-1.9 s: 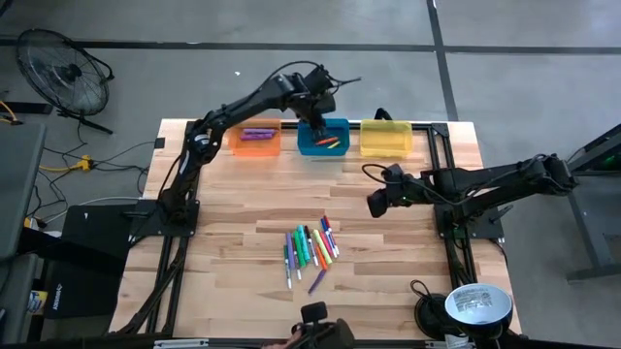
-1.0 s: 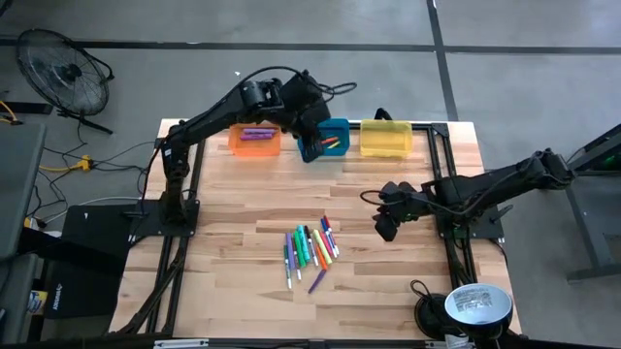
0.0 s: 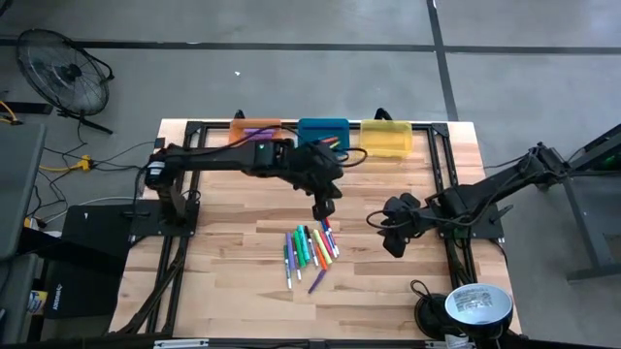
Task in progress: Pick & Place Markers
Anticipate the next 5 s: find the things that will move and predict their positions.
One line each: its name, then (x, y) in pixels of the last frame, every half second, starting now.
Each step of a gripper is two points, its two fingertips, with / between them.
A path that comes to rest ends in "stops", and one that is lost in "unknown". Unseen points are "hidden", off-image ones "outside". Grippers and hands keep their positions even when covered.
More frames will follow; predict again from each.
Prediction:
robot's left gripper: (342, 194)/(342, 194) (320, 195)/(320, 195) (280, 195)/(280, 195) (246, 195)/(246, 195) (230, 201)/(230, 201) (231, 205)/(231, 205) stops
robot's right gripper: (378, 233)/(381, 225) (372, 232)/(375, 225) (347, 216)/(350, 209) (322, 215)/(328, 209) (325, 221)/(333, 216) (330, 227)/(337, 222) (331, 229)/(338, 223) (328, 225)/(334, 220) (332, 230)/(338, 225) (334, 240)/(341, 235) (339, 247)/(345, 243)

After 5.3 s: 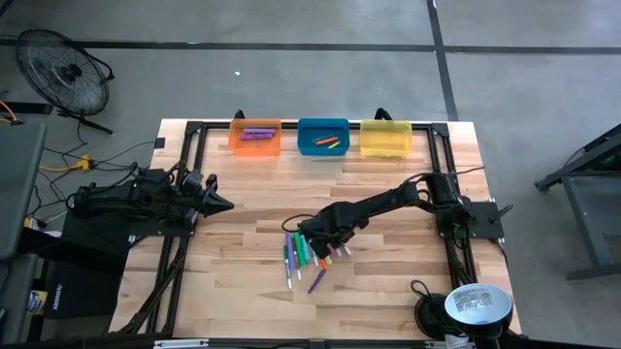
red-capped white marker: (339, 237) (341, 235) (347, 221) (363, 185) (377, 158) (386, 142) (390, 135) (384, 143) (382, 146) (382, 146) hidden
blue and white marker: (331, 238) (331, 237) (334, 235) (338, 233) (344, 231) (350, 229) (357, 227) (363, 225) (371, 224) (379, 223) (386, 222)
robot's right gripper: (341, 245)/(343, 243) (342, 242)/(343, 241) (347, 224)/(348, 223) (362, 187)/(363, 186) (387, 151)/(387, 150) (399, 132)/(399, 131) (391, 141)/(391, 140) (390, 143)/(390, 139) (388, 141)/(391, 138) (376, 153)/(380, 149) (361, 182)/(373, 174)

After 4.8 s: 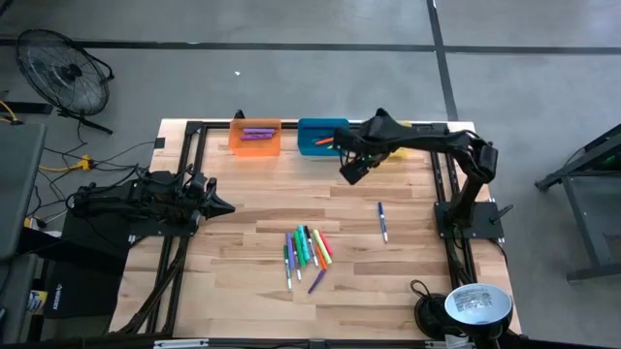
robot's right gripper: (364, 169)/(373, 162) (373, 201)/(385, 193) (391, 213)/(406, 210) (394, 222)/(408, 220) (391, 220)/(405, 218) (390, 222)/(404, 221) (386, 223)/(400, 221) (387, 223)/(396, 222) (389, 222)/(394, 221) stops

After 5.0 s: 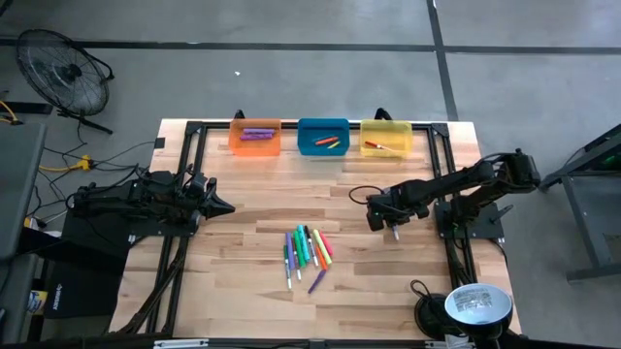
blue and white marker: (391, 221) (376, 213) (366, 171) (374, 138) hidden hidden hidden (386, 132) hidden (386, 132) (386, 132)
robot's right gripper: (389, 222)/(390, 222) (377, 217)/(377, 217) (357, 178)/(357, 178) (385, 142)/(385, 141) (388, 139)/(388, 138) (389, 138)/(389, 137) (390, 139)/(392, 132) (371, 141)/(377, 134) (346, 166)/(351, 158) (335, 204)/(341, 197) (327, 236)/(332, 229)

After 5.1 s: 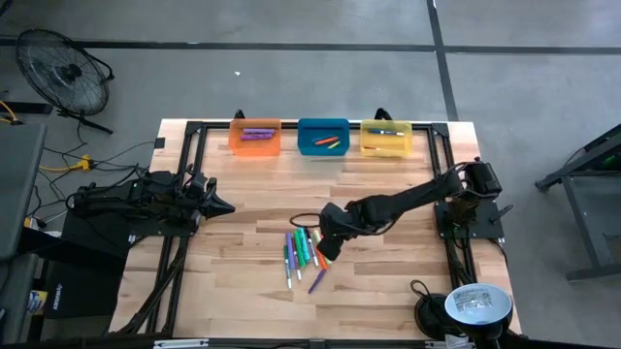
robot's right gripper: (326, 239)/(332, 231) (310, 247)/(315, 239) (325, 240)/(331, 234) (327, 247)/(332, 241) (321, 247)/(326, 241) (321, 245)/(326, 240) (329, 244)/(334, 238) (330, 239)/(333, 235) (330, 238)/(331, 237) (328, 236)/(329, 235) (323, 211)/(323, 210)

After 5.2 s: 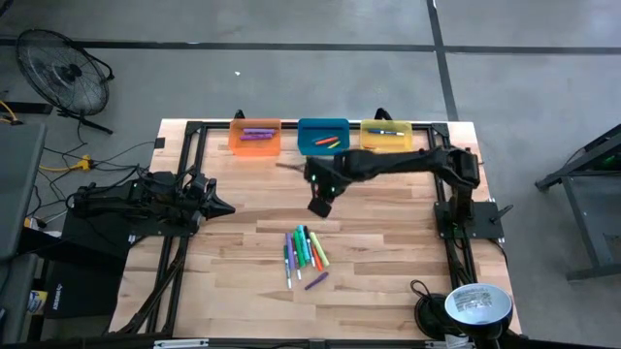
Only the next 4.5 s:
pink marker: hidden (325, 140) (327, 138) (330, 137) (328, 136) (326, 137) (319, 144) (313, 145) stops
robot's right gripper: (321, 195)/(321, 194) (321, 155)/(321, 154) (329, 137)/(329, 135) (330, 140)/(330, 136) (327, 139)/(328, 133) (326, 140)/(328, 128) (325, 143)/(329, 132) (315, 148)/(321, 139) (300, 186)/(307, 178) (299, 225)/(308, 216)

